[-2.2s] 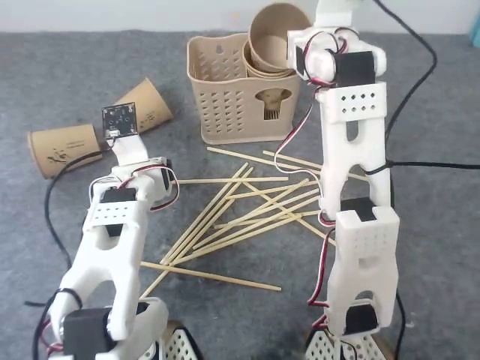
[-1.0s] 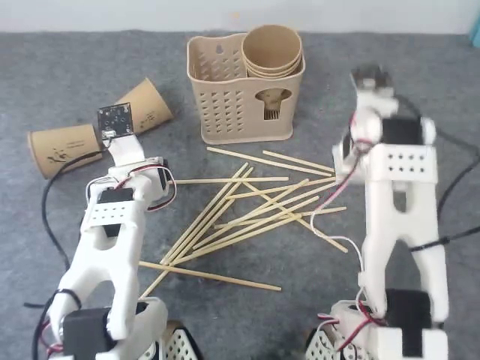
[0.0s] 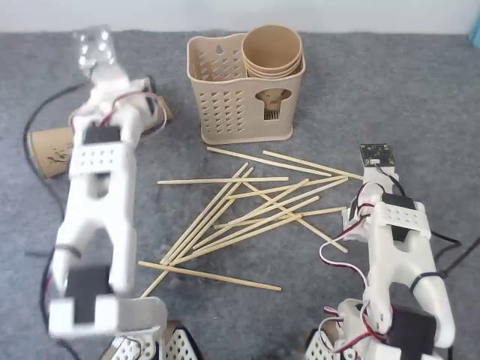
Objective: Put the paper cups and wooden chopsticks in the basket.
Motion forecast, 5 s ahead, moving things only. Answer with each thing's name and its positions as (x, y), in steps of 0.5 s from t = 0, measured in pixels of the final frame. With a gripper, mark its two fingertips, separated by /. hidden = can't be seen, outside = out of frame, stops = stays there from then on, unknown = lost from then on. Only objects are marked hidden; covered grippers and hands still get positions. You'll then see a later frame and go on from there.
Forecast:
brown paper cup: (140, 110) (140, 110) (137, 114) (120, 120) (91, 128) (72, 134) (67, 129) (67, 129) (69, 125) (73, 128) (74, 131)
brown paper cup: (65, 149) (65, 149) (65, 149) (53, 156) (36, 171) (41, 184) (39, 184) (37, 183) (32, 188) stops
left gripper: (125, 129)/(144, 122) (133, 110)/(156, 103) (138, 115)/(159, 115) (117, 121)/(137, 124) (64, 132)/(85, 133) (9, 146)/(30, 142) (17, 138)/(39, 133) (26, 129)/(49, 120) (36, 126)/(57, 111) (43, 123)/(59, 111) (53, 129)/(65, 120)

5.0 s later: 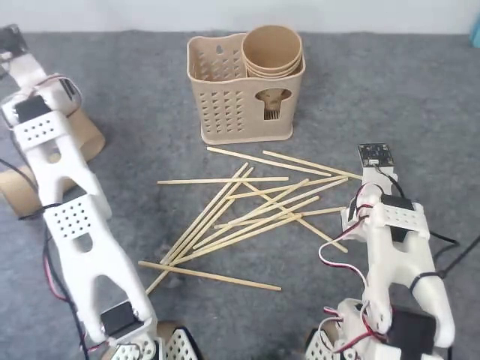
brown paper cup: (74, 131) (82, 147) (89, 163) (102, 184) (99, 189) (124, 138) (150, 86) (206, 41) (244, 36) (257, 42) (271, 56)
brown paper cup: (36, 188) (42, 199) (48, 211) (51, 218) (44, 231) stops
left gripper: (53, 129)/(65, 120) (61, 141)/(71, 135) (69, 153)/(78, 150) (84, 175)/(91, 175) (83, 183)/(90, 183) (116, 134)/(124, 135) (150, 85)/(157, 87) (207, 44)/(215, 46) (246, 40)/(254, 42) (254, 42)/(275, 46) (221, 30)/(289, 41)

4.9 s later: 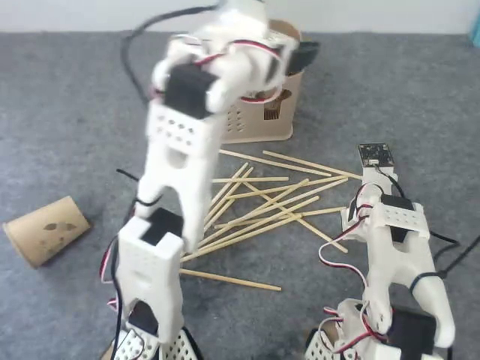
brown paper cup: (46, 230) (46, 230) (46, 230) (46, 230) (46, 230) (45, 230) (40, 228) (38, 229) (60, 220) (104, 191) (127, 170)
left gripper: (251, 34)/(318, 47) (98, 13)/(172, 19) (61, 133)/(125, 121) (58, 193)/(102, 168) (21, 215)/(47, 187) (0, 245)/(7, 225) (0, 252)/(11, 231) (1, 253)/(4, 235) (16, 239)/(26, 221) (71, 198)/(79, 185) (101, 167)/(112, 156)

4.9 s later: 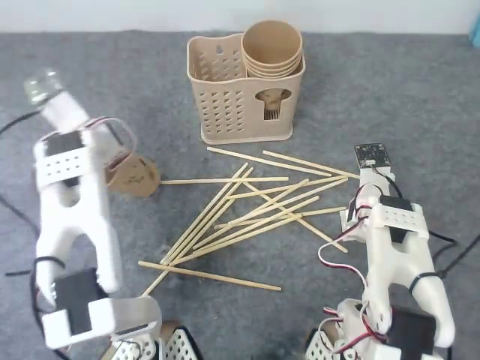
brown paper cup: (126, 171) (132, 165) (135, 161) (135, 161) (135, 161) (135, 161) (135, 161) (135, 161) (135, 161) (121, 173) (127, 125)
left gripper: (103, 168)/(113, 157) (93, 162)/(109, 150) (70, 177)/(88, 164) (45, 209)/(59, 197) (44, 220)/(56, 210) (44, 232)/(53, 223) (44, 234)/(53, 225) (45, 233)/(54, 225) (46, 233)/(55, 224) stops
right gripper: (352, 238)/(362, 239) (351, 238)/(362, 239) (339, 228)/(350, 228) (301, 203)/(315, 199) (252, 179)/(268, 170) (202, 155)/(222, 142) (179, 154)/(201, 142) (163, 160)/(186, 149) (147, 165)/(171, 156) (144, 171)/(153, 168) (155, 124)/(163, 121)

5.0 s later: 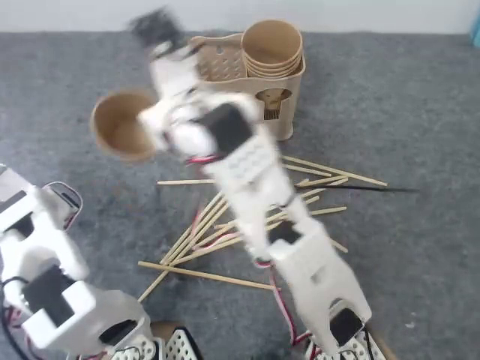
brown paper cup: (127, 125) (257, 22) (281, 26) (292, 32) (286, 38) (273, 39) (278, 38) (272, 41) (272, 44) (272, 47) (271, 50)
right gripper: (155, 124)/(163, 121) (288, 12)/(296, 9) (309, 21)/(317, 19) (318, 31)/(326, 29) (312, 36)/(320, 34) (299, 39)/(307, 38) (299, 38)/(315, 34) (321, 20)/(351, 21) (311, 40)/(339, 39) (301, 59)/(328, 57) (291, 79)/(317, 75)

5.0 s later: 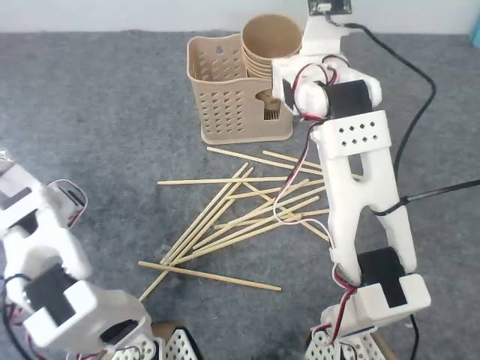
wooden chopstick: (236, 240) (236, 240) (236, 240) (236, 240) (237, 243) (240, 251) stops
wooden chopstick: (257, 225) (257, 225) (257, 225) (257, 225) (260, 247) (270, 301) (272, 304) (273, 306) stops
wooden chopstick: (251, 214) (251, 214) (251, 214) (251, 214) (253, 217) (256, 227) stops
wooden chopstick: (287, 202) (287, 202) (287, 202) (287, 202) (291, 211) (301, 234) hidden hidden hidden hidden hidden
right gripper: (291, 79)/(317, 75) (251, 159)/(277, 148) (249, 237)/(271, 220) (250, 244)/(260, 214) (250, 246)/(252, 214) (247, 241)/(249, 225) (233, 161)/(243, 150) (219, 80)/(236, 75) (205, 0)/(229, 0) (215, 4)/(239, 2) (248, 43)/(270, 29)

